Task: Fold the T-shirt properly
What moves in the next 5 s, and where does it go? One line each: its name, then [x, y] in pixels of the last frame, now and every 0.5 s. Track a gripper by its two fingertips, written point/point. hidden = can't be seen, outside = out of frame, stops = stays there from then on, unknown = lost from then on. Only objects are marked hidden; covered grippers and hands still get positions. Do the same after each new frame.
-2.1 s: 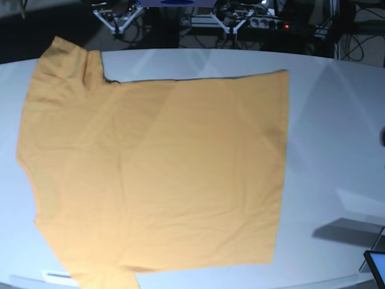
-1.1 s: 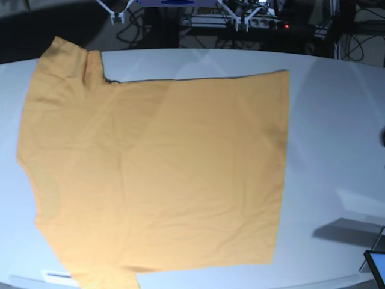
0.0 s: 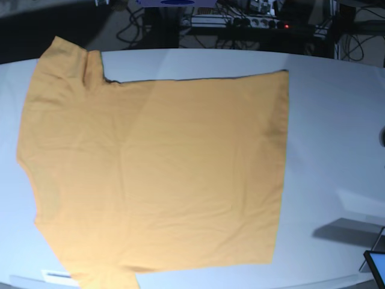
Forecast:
robot's left gripper: outside [266, 19]/[266, 19] [268, 36]/[268, 36] [256, 28]/[256, 28] [258, 40]/[258, 40] [271, 67]/[271, 67] [274, 72]/[267, 70] [260, 69]/[249, 66] [263, 70]/[246, 65] [264, 70]/[246, 65] [258, 67]/[238, 59]
robot's right gripper: outside outside [89, 10]/[88, 10] [84, 16]/[84, 16] [72, 32]/[71, 32] [70, 58]/[70, 58] [70, 67]/[70, 67] [70, 71]/[70, 71] [69, 74]/[69, 74] [77, 75]/[60, 75] [80, 65]/[62, 66]

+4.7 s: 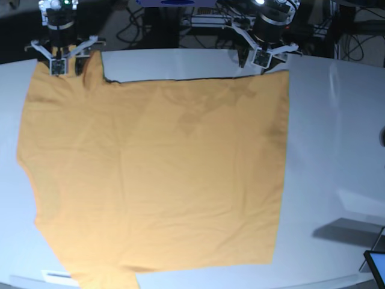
robot's left gripper: [258, 69]/[241, 62] [259, 67]/[237, 59] [279, 71]/[241, 58] [289, 72]/[251, 60] [294, 73]/[256, 62] [301, 82]/[264, 69] [299, 94]/[268, 74] [290, 79]/[261, 54] [305, 96]/[279, 71] [295, 112]/[272, 86] [280, 93]/[272, 83]
robot's right gripper: [77, 73]/[59, 74] [88, 62]/[69, 63] [101, 61]/[70, 65] [93, 62]/[60, 65] [97, 67]/[65, 70] stops

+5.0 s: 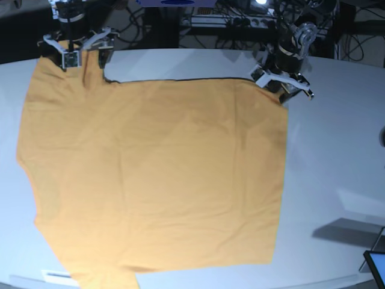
orange T-shirt: [149, 170] [149, 170] [152, 171] [152, 171] [152, 170] [151, 166] [151, 166] [150, 177] [150, 185] [150, 191] [149, 193]
robot's left gripper: [280, 93]/[272, 83] [277, 84]/[277, 83] [283, 87]/[283, 87] [283, 89]/[283, 88] [283, 89]/[282, 88] [287, 79]/[287, 78] [291, 81]/[290, 80] [289, 112]/[288, 111] [289, 139]/[288, 138] [289, 165]/[288, 165] [288, 177]/[288, 177]
robot's right gripper: [99, 67]/[67, 69] [99, 68]/[67, 69] [98, 68]/[66, 70] [98, 70]/[67, 72] [84, 70]/[82, 70] [69, 62]/[68, 62] [67, 75]/[65, 75] [60, 117]/[59, 117] [57, 154]/[56, 154] [74, 154]/[73, 154] [74, 159]/[73, 159]

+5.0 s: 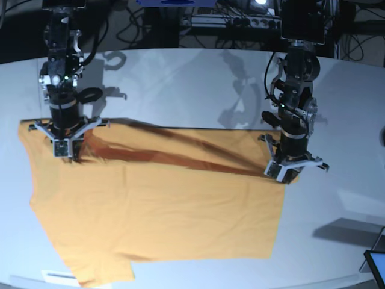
robot's left gripper: [288, 177]/[288, 177] [304, 180]/[281, 170] [303, 172]/[278, 162] [302, 169]/[277, 158] [302, 169]/[277, 159] [302, 166]/[278, 156] [301, 164]/[277, 154] [294, 166]/[267, 151] [264, 177]/[264, 177] [260, 164]/[260, 164] [263, 158]/[263, 158]
robot's right gripper: [74, 159]/[73, 159] [75, 161]/[61, 161] [72, 180]/[58, 179] [70, 156]/[55, 156] [94, 138]/[94, 139] [78, 153]/[77, 153] [58, 168]/[58, 168] [65, 142]/[54, 143] [75, 148]/[75, 148] [82, 136]/[82, 136] [78, 136]/[78, 136]

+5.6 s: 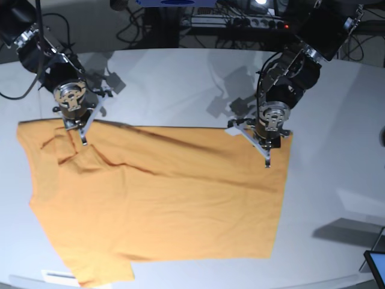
orange T-shirt: [150, 193] [150, 193] [150, 193] [151, 193] [157, 184] [158, 182] [160, 175] [159, 161] [160, 151] [162, 147] [161, 143]
robot's left gripper: [265, 146]/[265, 146] [269, 143]/[269, 142] [268, 169]/[268, 169] [264, 150]/[264, 150] [269, 129]/[269, 129] [271, 126]/[271, 126] [275, 124]/[275, 124] [277, 107]/[277, 107] [284, 93]/[284, 93] [285, 91]/[285, 91] [293, 97]/[293, 97]
robot's right gripper: [79, 131]/[79, 131] [74, 129]/[74, 130] [77, 139]/[77, 139] [78, 138]/[78, 138] [83, 120]/[83, 120] [72, 146]/[72, 146] [77, 127]/[77, 127] [74, 104]/[74, 104] [74, 97]/[74, 97] [73, 90]/[73, 90] [71, 93]/[71, 93]

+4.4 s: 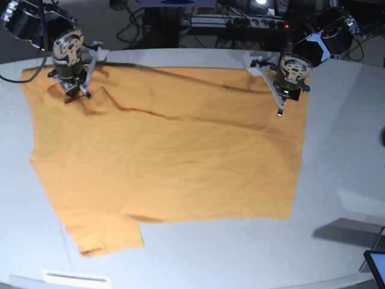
robot's left gripper: [285, 91]/[285, 91] [290, 92]/[290, 92] [296, 105]/[296, 105] [305, 155]/[305, 155] [320, 176]/[318, 175] [328, 195]/[298, 186] [302, 202]/[273, 199] [289, 200]/[261, 199] [272, 198]/[271, 198] [278, 188]/[277, 188] [281, 186]/[280, 186]
robot's right gripper: [74, 92]/[74, 92] [72, 90]/[72, 91] [62, 105]/[62, 105] [63, 145]/[63, 145] [70, 172]/[70, 172] [73, 183]/[73, 183] [74, 184]/[74, 184] [77, 189]/[77, 189] [78, 191]/[78, 191] [57, 207]/[57, 210] [60, 202]/[59, 205]

